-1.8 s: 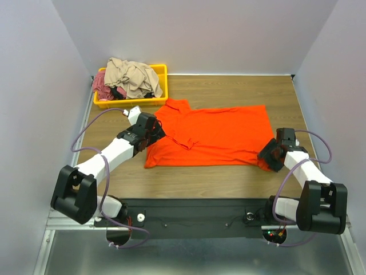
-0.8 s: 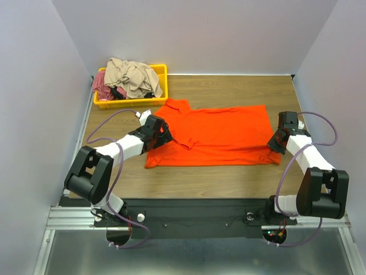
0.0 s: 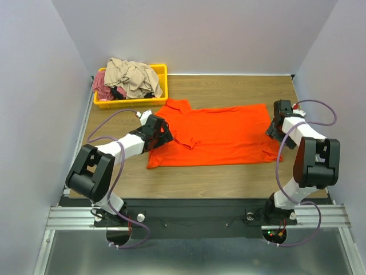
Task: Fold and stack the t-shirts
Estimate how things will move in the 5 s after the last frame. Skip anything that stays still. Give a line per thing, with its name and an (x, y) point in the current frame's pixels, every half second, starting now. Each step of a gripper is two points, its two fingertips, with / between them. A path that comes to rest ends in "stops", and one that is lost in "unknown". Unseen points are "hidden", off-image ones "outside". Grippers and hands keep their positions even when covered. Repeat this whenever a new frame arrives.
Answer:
robot's left gripper: (155, 145)/(171, 138) (163, 143)/(180, 137) (164, 146)/(180, 139) (160, 145)/(175, 137) (161, 147)/(177, 140) (180, 144)/(195, 141) (186, 143)/(186, 143) (185, 126)/(195, 125) (174, 127)/(192, 125) (182, 139)/(199, 136) (172, 111)/(189, 107)
robot's right gripper: (274, 138)/(291, 147) (249, 138)/(264, 147) (248, 139)/(264, 148) (260, 126)/(276, 136) (250, 137)/(266, 146) (247, 141)/(262, 151) stops

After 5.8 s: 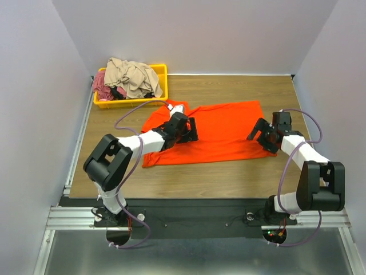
robot's left gripper: (181, 138)/(198, 135) (175, 117)/(192, 113) (178, 131)/(196, 128) (178, 136)/(195, 133) (176, 120)/(193, 116) (173, 124)/(190, 121) (176, 131)/(193, 129) (175, 121)/(191, 119) (172, 119)/(189, 117) (175, 135)/(191, 133) (175, 122)/(192, 119)

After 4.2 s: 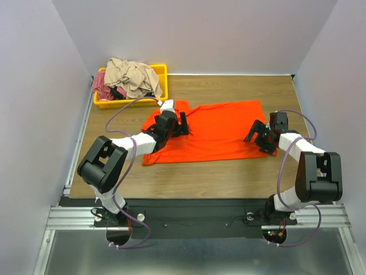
orange t-shirt: (207, 132) (207, 132) (208, 132) (208, 132) (207, 131) (206, 144) (204, 153) stops
robot's left gripper: (172, 128)/(189, 126) (174, 133)/(191, 131) (178, 113)/(195, 111) (174, 116)/(192, 114) (166, 138)/(182, 133) (166, 157)/(182, 150) (153, 144)/(170, 135) (150, 115)/(164, 109) (156, 113)/(165, 111) (157, 117)/(164, 116) (161, 117)/(161, 117)
robot's right gripper: (243, 140)/(258, 149) (243, 140)/(258, 149) (243, 140)/(258, 149) (244, 136)/(259, 144) (239, 139)/(254, 146) (239, 151)/(251, 161) (244, 146)/(258, 157) (247, 137)/(262, 146) (246, 127)/(262, 136) (245, 119)/(261, 126) (247, 114)/(262, 121)

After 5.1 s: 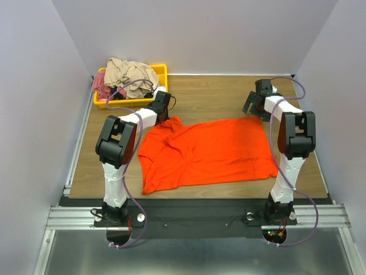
orange t-shirt: (204, 154) (204, 152) (204, 152) (204, 152) (205, 154) (206, 155) (208, 159) (208, 161) stops
robot's left gripper: (162, 116)/(162, 116) (166, 108)/(166, 108) (166, 110)/(166, 110) (167, 113)/(167, 113) (168, 120)/(168, 120) (164, 124)/(164, 124) (160, 140)/(160, 140) (157, 160)/(157, 160) (150, 158)/(167, 151) (161, 147)/(180, 142) (168, 156)/(186, 154)
robot's right gripper: (247, 112)/(263, 119) (247, 112)/(263, 118) (252, 113)/(260, 116) (257, 118)/(257, 118) (262, 123)/(262, 123) (264, 125)/(264, 125) (270, 131)/(270, 131) (272, 143)/(273, 143) (267, 141)/(285, 150) (251, 138)/(269, 147) (251, 141)/(268, 149)

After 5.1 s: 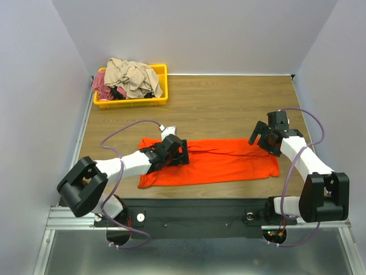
orange t-shirt: (208, 162) (208, 162) (208, 162) (208, 163) (208, 163) (209, 166) (209, 166) (212, 156) (214, 146) (204, 147) (195, 151)
robot's left gripper: (171, 160)/(189, 159) (177, 167)/(195, 170) (164, 150)/(181, 146) (174, 155)/(191, 154) (186, 170)/(203, 172) (182, 162)/(199, 164) (173, 160)/(191, 158) (170, 147)/(186, 142) (201, 106)/(216, 104) (199, 96)/(213, 94) (197, 95)/(211, 94)
robot's right gripper: (251, 143)/(268, 152) (251, 142)/(269, 150) (250, 142)/(268, 149) (250, 142)/(268, 149) (250, 142)/(268, 150) (250, 142)/(267, 150) (244, 141)/(260, 148) (237, 144)/(252, 151) (229, 154)/(244, 161) (205, 172)/(219, 174) (192, 186)/(206, 184)

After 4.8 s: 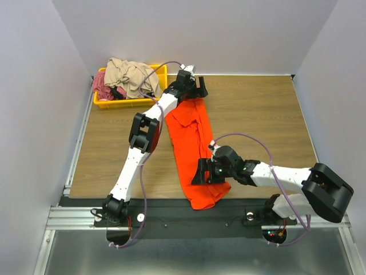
orange t-shirt: (195, 151) (195, 151) (195, 150) (197, 148) (200, 147) (214, 132) (214, 134) (214, 134) (214, 134) (214, 134) (214, 139)
robot's left gripper: (195, 94)/(209, 92) (197, 95)/(211, 94) (169, 71)/(188, 69) (153, 108)/(171, 104) (166, 97)/(183, 96) (171, 89)/(187, 90) (172, 98)/(189, 98) (176, 153)/(193, 152) (181, 182)/(195, 182) (189, 178)/(191, 178) (191, 187)/(191, 187)
robot's right gripper: (193, 186)/(206, 185) (194, 180)/(209, 177) (185, 143)/(203, 140) (185, 126)/(201, 121) (188, 118)/(205, 115) (215, 107)/(232, 108) (214, 113)/(230, 112) (215, 148)/(233, 149) (217, 180)/(233, 185) (220, 180)/(230, 183) (226, 190)/(226, 190)

